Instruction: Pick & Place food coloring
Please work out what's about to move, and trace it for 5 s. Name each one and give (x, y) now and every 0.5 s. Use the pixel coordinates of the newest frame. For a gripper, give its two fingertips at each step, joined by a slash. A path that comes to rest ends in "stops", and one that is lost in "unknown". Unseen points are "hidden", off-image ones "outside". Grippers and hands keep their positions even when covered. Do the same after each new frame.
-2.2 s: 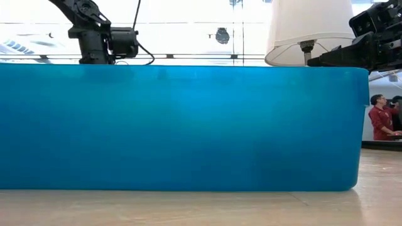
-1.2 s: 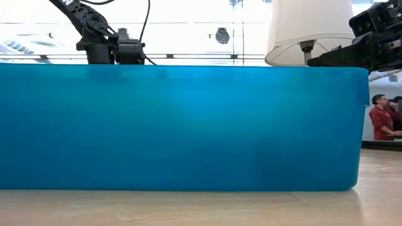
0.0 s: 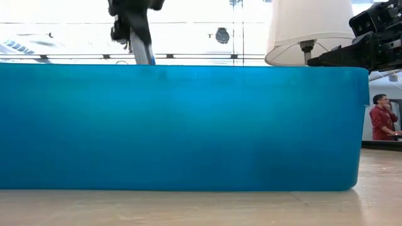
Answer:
small white food coloring container: (143, 53) (132, 55) hidden hidden hidden hidden hidden hidden hidden hidden hidden
robot's left gripper: (148, 54)/(151, 47) (142, 60)/(142, 54) (144, 88)/(145, 85) (145, 101)/(146, 98) (147, 107)/(149, 105) (143, 112)/(146, 110) (157, 76)/(160, 65) (55, 59)/(54, 57) (39, 80)/(43, 75) (25, 110)/(30, 107) (20, 113)/(25, 111)

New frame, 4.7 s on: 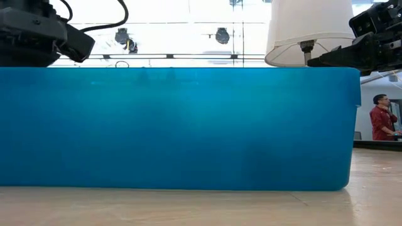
violet food coloring bottle: hidden hidden hidden (45, 35) (97, 0) (165, 39) (162, 88) (156, 103) (155, 106) (183, 137) (204, 160)
robot's left gripper: (22, 113)/(27, 111) (31, 111)/(31, 108) (30, 89)/(28, 86) (62, 31)/(59, 24) outside (169, 27)/(168, 22) (162, 82)/(161, 78) (158, 90)/(156, 85) (151, 97)/(143, 86) (142, 99)/(130, 83) (135, 28)/(124, 7)

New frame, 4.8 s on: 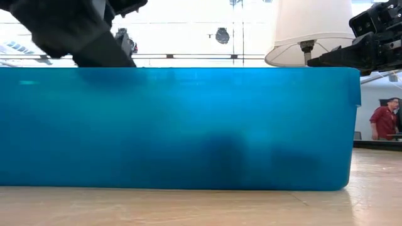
robot's left gripper: (142, 85)/(130, 68) (90, 57)/(90, 52) (85, 93)/(94, 91) (82, 127)/(92, 125) (85, 135)/(95, 133) (84, 140)/(91, 139) (88, 137)/(90, 136) (114, 12)/(112, 3) (105, 97)/(101, 94) (99, 149)/(95, 149) (96, 144)/(85, 143)

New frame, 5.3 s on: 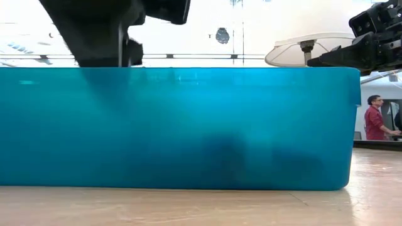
robot's left gripper: (118, 112)/(109, 105) (119, 61)/(113, 55) (105, 59)/(109, 61) (113, 112)/(121, 112) (118, 127)/(127, 125) (113, 142)/(121, 143) (114, 138)/(122, 139) (118, 132)/(126, 133) (113, 133)/(121, 133) (111, 134)/(118, 134) (117, 133)/(119, 133)

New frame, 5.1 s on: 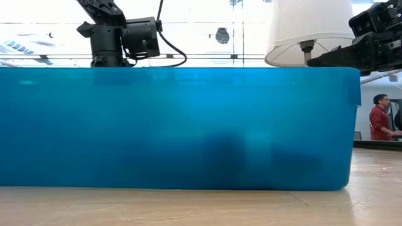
robot's left gripper: (118, 133)/(119, 133) (130, 81)/(131, 80) (130, 21)/(130, 17) (163, 101)/(163, 99) (157, 128)/(157, 126) (170, 91)/(171, 83) (107, 52)/(111, 51) (81, 111)/(83, 113) (86, 122)/(89, 124) (85, 132)/(89, 134) (82, 133)/(84, 135)

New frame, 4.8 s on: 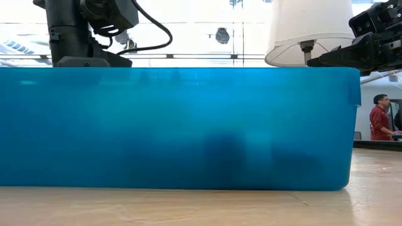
robot's left gripper: (82, 133)/(85, 135) (82, 134)/(83, 134) (85, 123)/(86, 123) (117, 16)/(116, 10) (158, 45)/(155, 40) (178, 121)/(176, 122) (180, 128)/(176, 128) (188, 114)/(185, 113) outside outside (104, 17)/(98, 9)

